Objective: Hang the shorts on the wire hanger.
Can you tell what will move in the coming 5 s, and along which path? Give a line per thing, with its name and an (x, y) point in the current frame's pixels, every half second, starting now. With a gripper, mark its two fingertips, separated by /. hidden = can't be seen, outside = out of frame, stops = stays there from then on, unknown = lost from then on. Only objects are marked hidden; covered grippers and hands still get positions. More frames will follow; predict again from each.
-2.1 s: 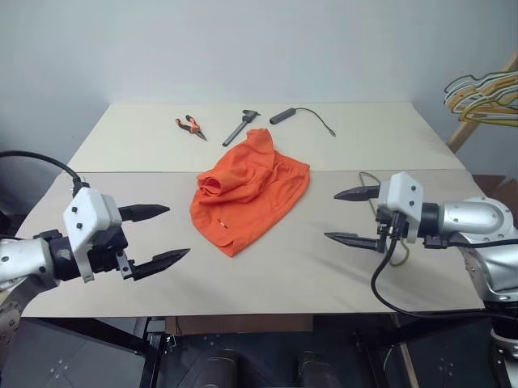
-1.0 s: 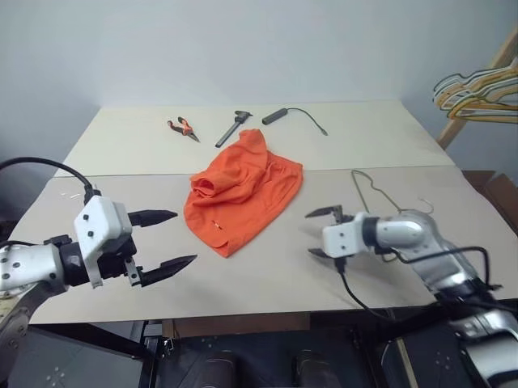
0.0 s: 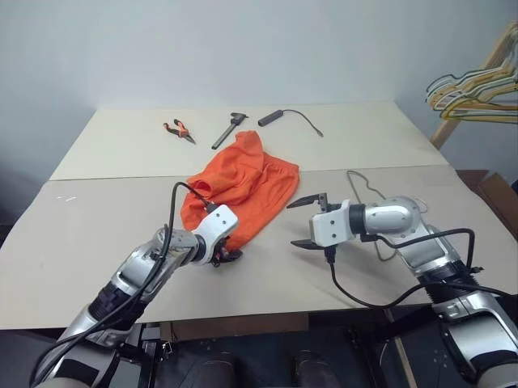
orange shorts: (238, 194) (231, 197) (220, 211) (216, 218) (236, 229) (219, 139) (227, 157) (230, 212) (233, 225) (230, 236) (231, 241)
olive green wire hanger: (379, 212) (376, 212) (377, 212) (374, 212) (371, 210) (362, 208) (340, 200) (344, 204) (362, 207) (367, 207) (368, 208)
left gripper: (223, 232)/(243, 252) (213, 242)/(217, 245) (176, 253)/(180, 257) (164, 257)/(168, 262) (164, 259)/(168, 264) (147, 91)/(150, 95) (163, 151)/(165, 154) (164, 265)/(167, 270) (170, 291)/(173, 296) (173, 317)/(175, 324) (173, 308)/(173, 327)
right gripper: (287, 207)/(290, 242) (284, 208)/(287, 243) (278, 205)/(280, 233) (277, 212)/(279, 224) (306, 239)/(308, 244) (296, 94)/(295, 99) (296, 163)/(296, 168) (296, 222)/(299, 229) (298, 233)/(304, 239) (300, 246)/(308, 254) (310, 248)/(316, 262)

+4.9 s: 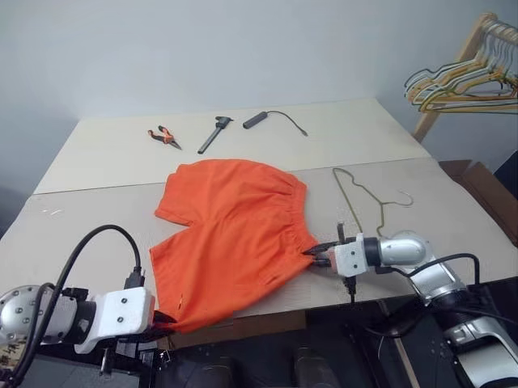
orange shorts: (229, 240) (237, 245) (236, 246) (236, 246) (234, 246) (227, 248) (217, 251) (209, 254) (202, 257) stops
olive green wire hanger: (367, 207) (376, 211) (374, 210) (384, 207) (370, 149) (315, 131) (272, 148) (265, 153) (265, 155) (264, 155) (261, 150)
left gripper: (176, 321)/(176, 331) (159, 258)/(163, 311) (204, 203)/(220, 244) (197, 202)/(214, 243) (201, 174)/(220, 211) (208, 145)/(225, 179) (215, 130)/(230, 163) (220, 143)/(233, 174) (218, 162)/(229, 187) (228, 190)/(230, 195) (226, 188)/(227, 192)
right gripper: (302, 253)/(311, 263) (342, 227)/(335, 261) (379, 229)/(390, 241) (386, 235)/(387, 243) (376, 193)/(374, 199) (347, 162)/(345, 166) (322, 159)/(321, 163) (319, 157)/(318, 162) (320, 157)/(319, 161) (319, 155)/(318, 160) (317, 158)/(316, 171)

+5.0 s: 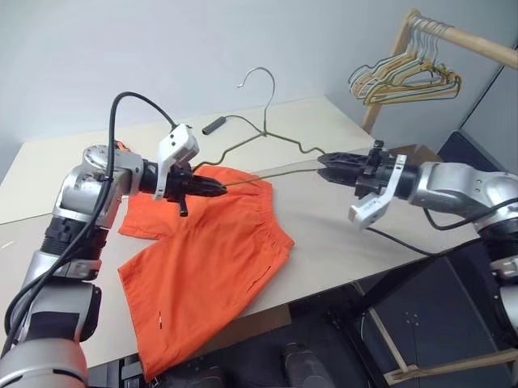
orange shorts: (202, 257) (202, 257) (212, 253) (220, 251) (220, 250) (226, 249) stops
olive green wire hanger: (261, 150) (264, 172) (266, 180) (267, 191) (334, 202) (355, 213) (352, 211) (333, 213) (323, 205) (313, 198) (300, 185)
left gripper: (226, 188)/(227, 192) (220, 205)/(222, 210) (221, 206)/(222, 215) (223, 207)/(222, 221) (184, 178)/(193, 216) (196, 201)/(202, 243) (196, 205)/(201, 247) (195, 208)/(200, 251) (192, 208)/(197, 251) (190, 208)/(195, 252) (187, 209)/(192, 253)
right gripper: (317, 158)/(316, 171) (324, 169)/(321, 208) (316, 190)/(314, 214) (316, 211)/(312, 218) (360, 243)/(357, 248) (366, 257)/(364, 261) (364, 252)/(362, 256) (347, 251)/(345, 255) (335, 242)/(332, 246) (322, 234)/(319, 237) (311, 220)/(308, 224)

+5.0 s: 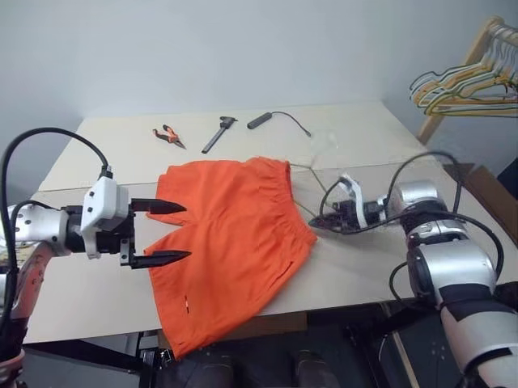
orange shorts: (227, 246) (220, 239) (215, 244) (212, 249) (210, 254) (208, 259) (210, 259) (220, 259) (233, 259) (237, 259) (241, 258)
olive green wire hanger: (300, 185) (240, 171) (234, 179) (232, 183) (231, 184) (233, 155) (230, 160) (221, 177) (214, 196) stops
left gripper: (187, 209)/(192, 253) (166, 152)/(169, 200) (169, 160)/(171, 195) (177, 178)/(178, 197) (185, 197)/(185, 202) (189, 192)/(189, 196) (187, 195)/(188, 199) (178, 209)/(179, 212) (168, 223)/(169, 227) (170, 220)/(170, 224) (172, 217)/(172, 221)
right gripper: (311, 220)/(308, 224) (288, 205)/(286, 210) (287, 207)/(284, 215) (288, 206)/(285, 217) (302, 197)/(294, 217) (335, 213)/(318, 233) (285, 224)/(275, 237) (294, 224)/(292, 229) (311, 215)/(311, 219) (314, 213)/(314, 217) (317, 211)/(317, 215)

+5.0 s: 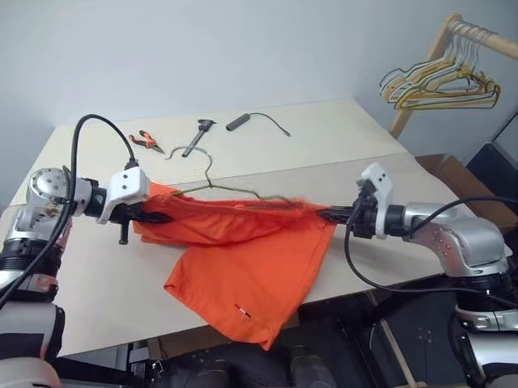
olive green wire hanger: (217, 197) (220, 207) (228, 215) (234, 209) (234, 209) (234, 207) (238, 211) (243, 213) (247, 215) (250, 218) (253, 221)
left gripper: (172, 217)/(172, 221) (172, 227)/(172, 231) (177, 228)/(177, 232) (188, 222)/(188, 226) (188, 222)/(188, 226) (189, 224)/(189, 228) (174, 211)/(175, 228) (163, 205)/(163, 227) (158, 201)/(159, 217) (153, 197)/(155, 208) (150, 204)/(152, 209)
right gripper: (317, 211)/(317, 215) (314, 210)/(314, 214) (310, 199)/(305, 209) (317, 178)/(300, 200) (247, 188)/(237, 209) (234, 194)/(231, 200) (240, 199)/(237, 205) (245, 202)/(243, 207) (252, 205)/(250, 210) (259, 207)/(257, 212) (265, 209)/(262, 214)

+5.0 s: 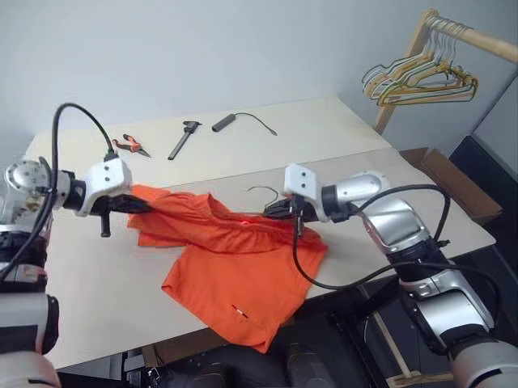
olive green wire hanger: (253, 221) (254, 214) (254, 208) (253, 205) (251, 209) stops
left gripper: (150, 204)/(152, 209) (167, 199)/(165, 216) (184, 194)/(178, 223) (202, 194)/(195, 228) (212, 189)/(201, 222) (203, 188)/(197, 219) (204, 199)/(200, 219) (205, 211)/(203, 219) (205, 214)/(204, 218) stops
right gripper: (265, 209)/(262, 214) (264, 202)/(261, 207) (263, 194)/(260, 200) (261, 192)/(259, 197) (259, 195)/(257, 201) (257, 195)/(255, 201) (257, 193)/(255, 202) (257, 192)/(255, 203) (283, 188)/(280, 213) (301, 197)/(299, 227) (285, 205)/(282, 230)

